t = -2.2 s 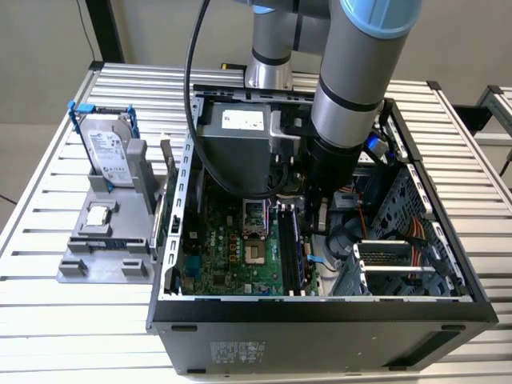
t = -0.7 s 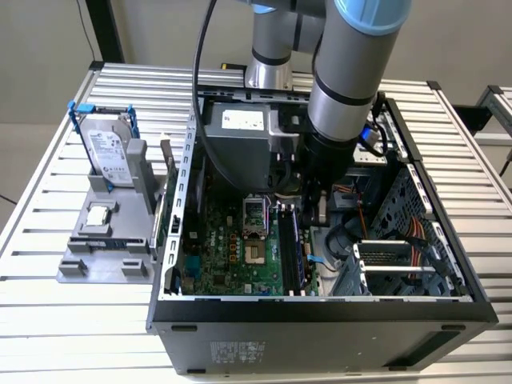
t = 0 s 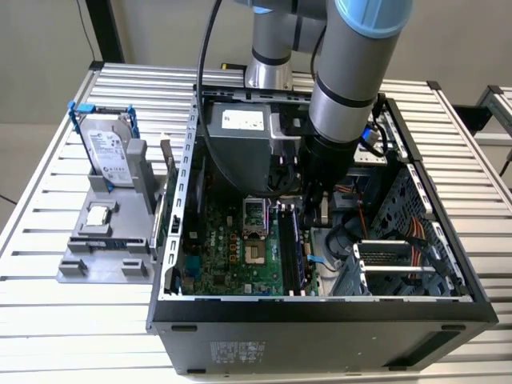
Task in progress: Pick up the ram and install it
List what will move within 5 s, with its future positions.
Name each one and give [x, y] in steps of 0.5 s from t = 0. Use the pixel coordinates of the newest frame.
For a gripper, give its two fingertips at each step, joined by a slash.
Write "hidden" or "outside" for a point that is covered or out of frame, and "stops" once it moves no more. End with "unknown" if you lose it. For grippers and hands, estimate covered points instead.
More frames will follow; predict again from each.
black gripper: [302, 230]/[302, 226] [302, 231]/[302, 227] [301, 232]/[301, 228] [301, 235]/[301, 231] [300, 237]/[300, 233] [300, 239]/[300, 235] stops

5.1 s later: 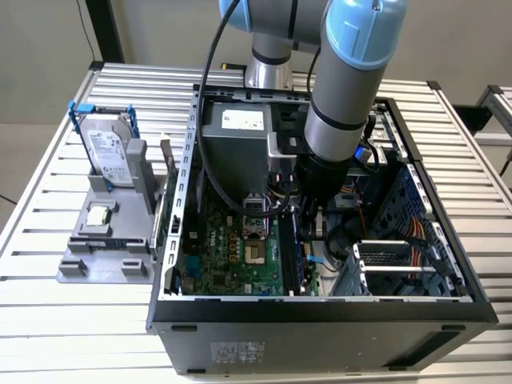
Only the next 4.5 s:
black gripper: [299, 242]/[299, 238] [300, 241]/[300, 237] [300, 238]/[300, 234] [301, 234]/[301, 230] [301, 230]/[301, 226] [302, 227]/[302, 223] [303, 224]/[303, 220] [303, 220]/[303, 216] [304, 217]/[304, 213] [304, 215]/[304, 211]

